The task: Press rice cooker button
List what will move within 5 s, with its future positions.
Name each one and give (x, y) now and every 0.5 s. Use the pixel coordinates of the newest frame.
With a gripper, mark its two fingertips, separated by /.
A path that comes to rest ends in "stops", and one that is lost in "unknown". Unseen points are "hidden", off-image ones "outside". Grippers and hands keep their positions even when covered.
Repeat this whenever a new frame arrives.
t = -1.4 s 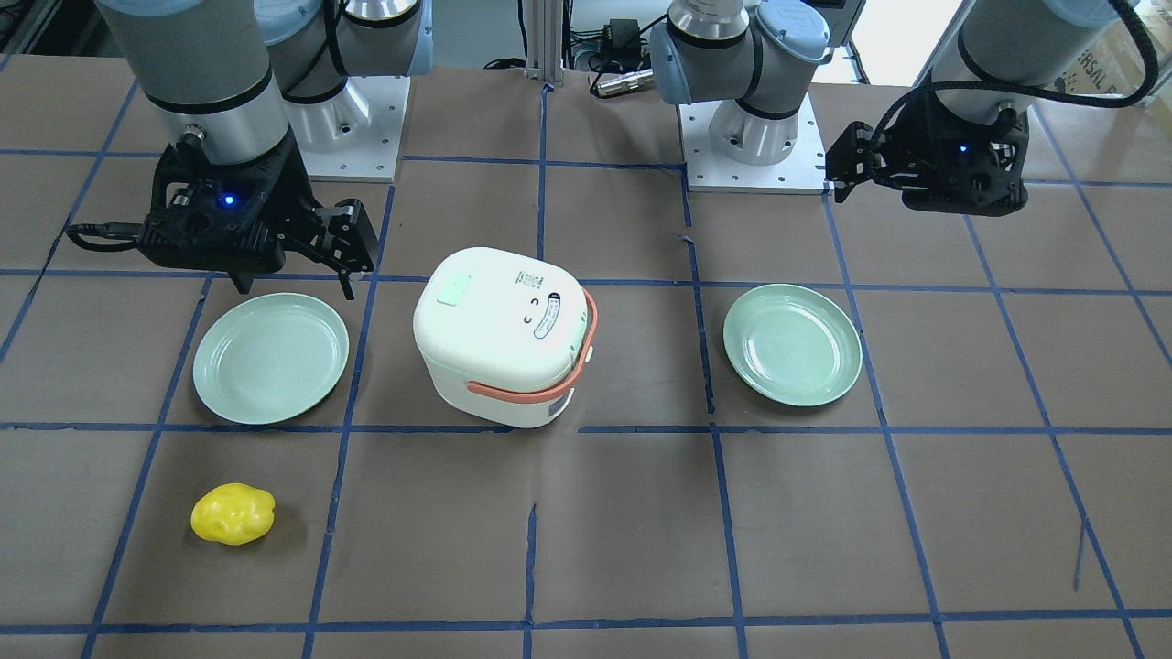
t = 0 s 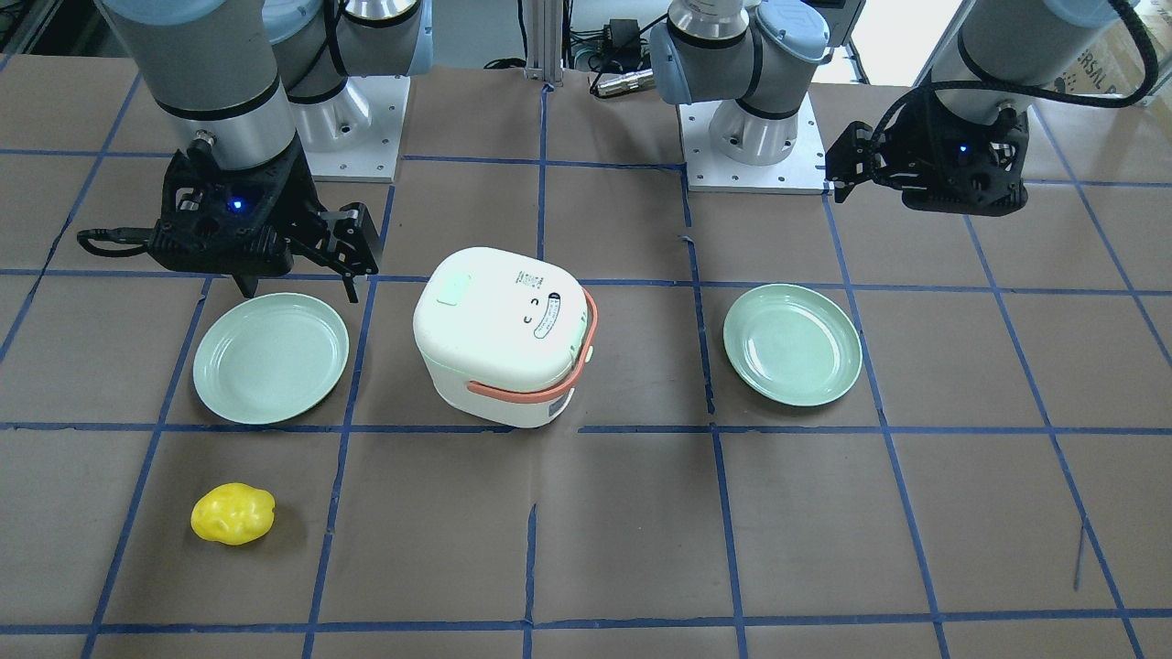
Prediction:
robot's right gripper: (351, 296)/(256, 290) (362, 287)/(268, 281) (419, 271)/(339, 262) (433, 255)/(410, 252) (432, 251)/(432, 251) (445, 258)/(445, 258) (450, 268)/(450, 268) (453, 272)/(453, 272) (454, 276)/(454, 276) (454, 278)/(454, 278) (453, 280)/(444, 280)

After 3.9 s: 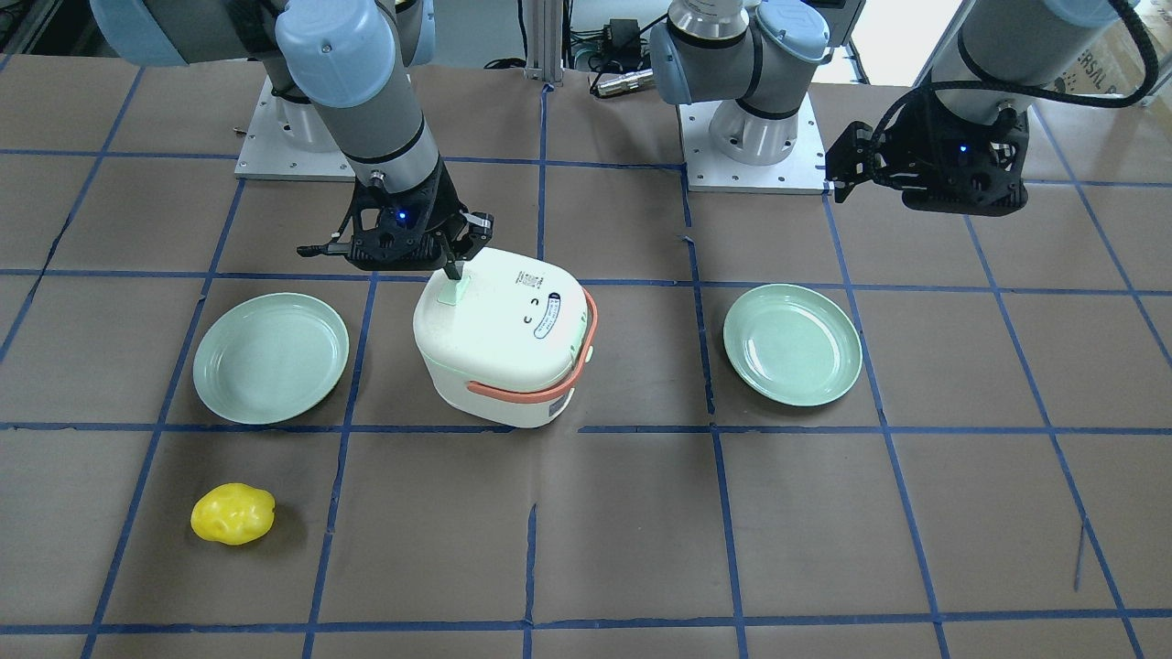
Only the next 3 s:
robot's right gripper: (454, 275)/(454, 275) (454, 278)/(454, 278) (453, 279)/(451, 279) (447, 285)/(392, 283) (375, 303)/(288, 300) (346, 298)/(252, 296) (344, 268)/(252, 265)

